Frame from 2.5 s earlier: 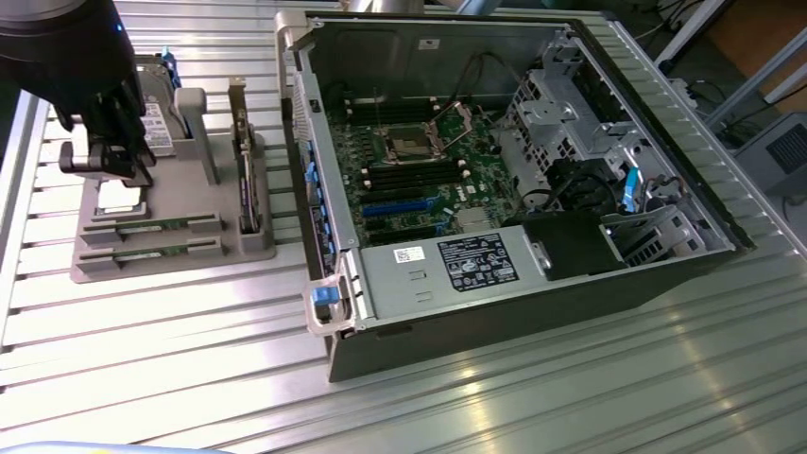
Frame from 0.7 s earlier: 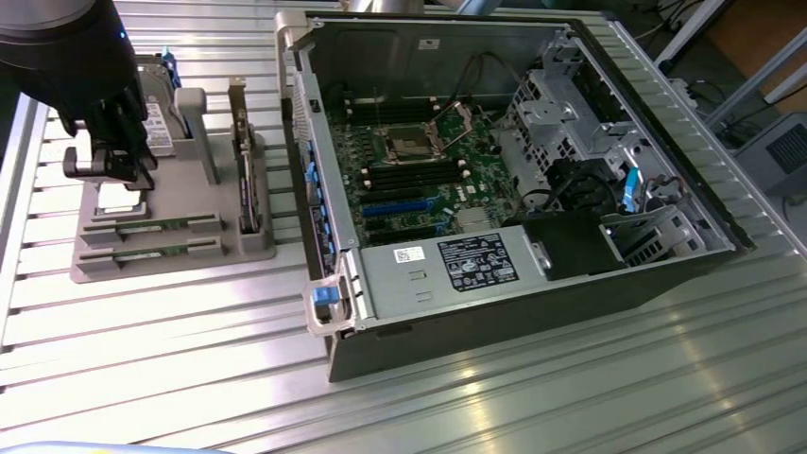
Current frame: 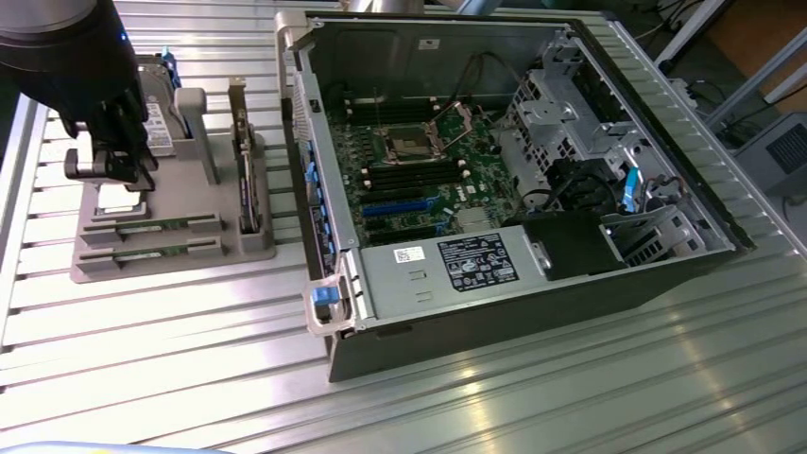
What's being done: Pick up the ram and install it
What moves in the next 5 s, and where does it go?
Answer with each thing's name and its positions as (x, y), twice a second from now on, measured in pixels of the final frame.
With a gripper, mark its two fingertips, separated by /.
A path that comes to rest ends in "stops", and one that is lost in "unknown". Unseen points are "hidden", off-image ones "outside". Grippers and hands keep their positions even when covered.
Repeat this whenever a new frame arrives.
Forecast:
gripper: (147, 216)/(138, 230) (147, 217)/(138, 231) (148, 219)/(139, 232) (149, 220)/(140, 233) (150, 221)/(141, 235) (151, 224)/(142, 237) (151, 226)/(143, 240) (152, 228)/(144, 242) stops

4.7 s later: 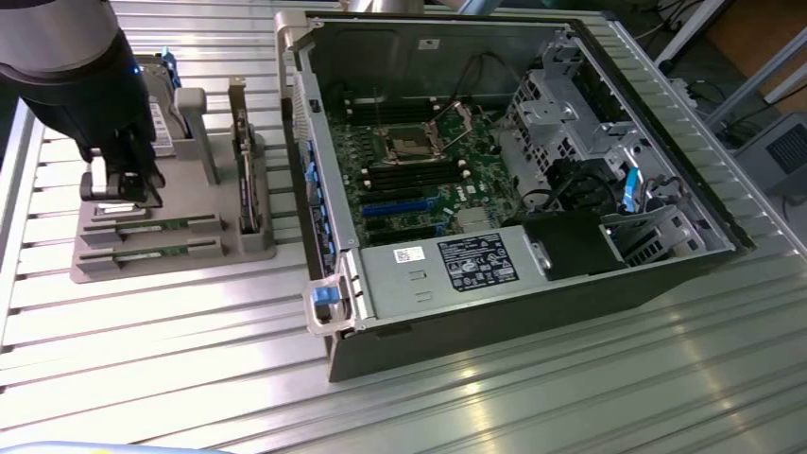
gripper: (154, 232)/(146, 246) (154, 234)/(146, 248) (152, 241)/(144, 254) (149, 248)/(140, 262) (149, 249)/(140, 263) (149, 251)/(141, 265) (150, 252)/(141, 266) (150, 254)/(142, 268) stops

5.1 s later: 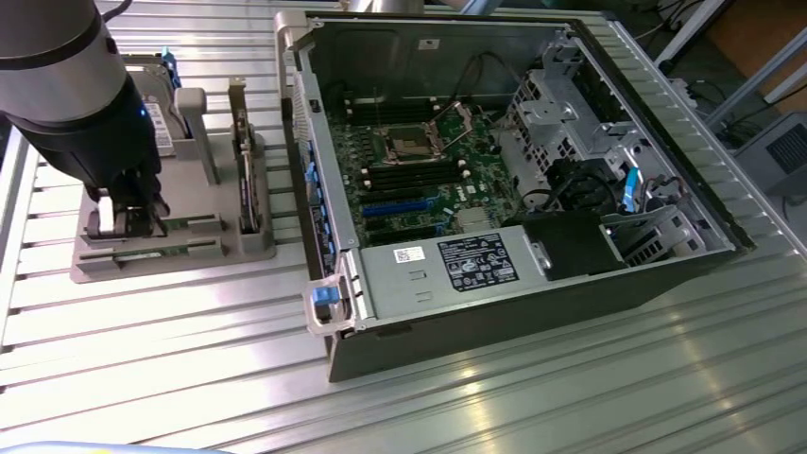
gripper: (152, 258)/(143, 273) (152, 260)/(144, 275) (153, 262)/(145, 276) (154, 265)/(146, 279) (155, 268)/(147, 282) (157, 271)/(149, 285) (158, 273)/(150, 287) (159, 275)/(151, 289) (160, 277)/(152, 292) stops

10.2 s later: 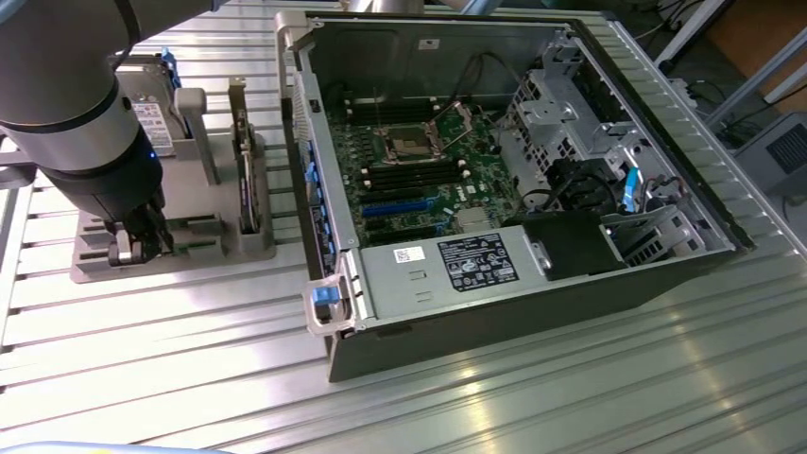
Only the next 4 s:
green RAM stick: (149, 253) (148, 252) (147, 249) (145, 246) (142, 242) (140, 239) (138, 237) stops
gripper: (156, 289)/(156, 291) (154, 285)/(153, 287) (153, 284)/(152, 285) (151, 281)/(150, 282) (149, 278)/(148, 279) (147, 274)/(146, 276) (145, 272)/(144, 274) stops

